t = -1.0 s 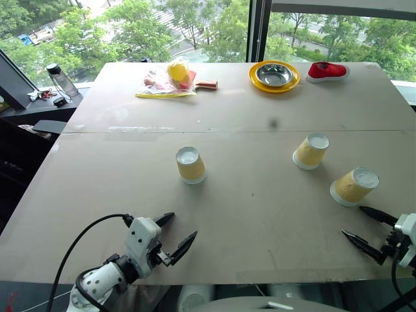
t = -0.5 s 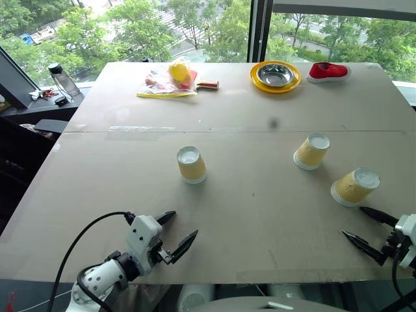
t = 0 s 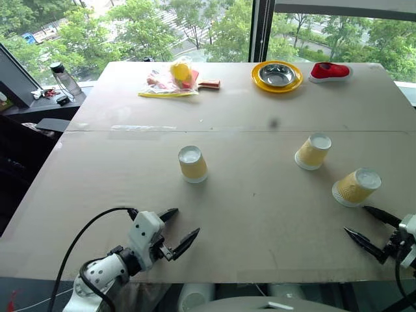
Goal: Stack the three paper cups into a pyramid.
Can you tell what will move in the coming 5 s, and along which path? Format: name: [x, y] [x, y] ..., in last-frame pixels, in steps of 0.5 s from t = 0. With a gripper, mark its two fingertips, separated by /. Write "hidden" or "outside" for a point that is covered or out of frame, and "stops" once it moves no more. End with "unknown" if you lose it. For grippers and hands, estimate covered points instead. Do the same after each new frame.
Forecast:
yellow paper cup: [355, 187] [352, 185] [348, 185] [332, 179] [249, 148] [241, 148] stops
yellow paper cup: [309, 150] [309, 150] [309, 150] [309, 150] [309, 150] [309, 150] [309, 150] [309, 150] [309, 150] [301, 147] [274, 150]
left gripper: [178, 209]/[200, 228] [207, 181]/[221, 213] [222, 171]/[233, 208] [219, 171]/[232, 207] [188, 153]/[207, 177] [185, 145]/[207, 168] [206, 146]/[225, 173] [216, 141]/[232, 172] [218, 143]/[234, 174] [222, 136]/[238, 169] [200, 153]/[218, 181]
right gripper: [344, 227]/[363, 206] [343, 187]/[373, 172] [341, 181]/[365, 168] [328, 173]/[346, 162] [243, 147]/[258, 131] [240, 146]/[257, 128] [270, 139]/[294, 121] [300, 133]/[330, 125] [295, 136]/[323, 129] [293, 136]/[313, 129] [265, 140]/[281, 131]

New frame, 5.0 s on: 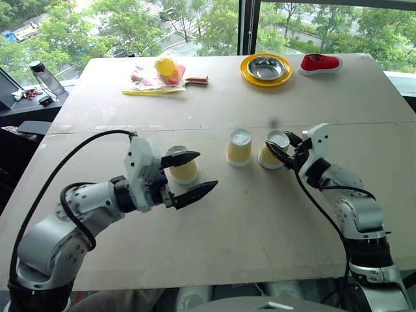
yellow paper cup: [274, 150] [263, 150] [265, 150] [269, 150] stops
yellow paper cup: [188, 164] [188, 164] [188, 164] [188, 164] [188, 164] [188, 164] [202, 143] [233, 117] [255, 123] [263, 124] [264, 125]
left gripper: [200, 153]/[218, 181] [191, 155]/[210, 182] [186, 150]/[207, 175] [154, 144]/[185, 154] [174, 144]/[201, 156] [181, 142]/[202, 153] [196, 120]/[214, 132] [233, 90]/[248, 108] [261, 98]/[271, 116] [270, 100]/[280, 118] [272, 99]/[283, 122]
right gripper: [265, 140]/[281, 131] [254, 142]/[270, 131] [260, 141]/[282, 126] [289, 198]/[298, 165] [290, 197]/[301, 162] [289, 194]/[301, 159] [298, 184]/[312, 150] [311, 166]/[331, 139] [319, 170]/[342, 145] [338, 184]/[361, 155] [343, 187]/[366, 157]

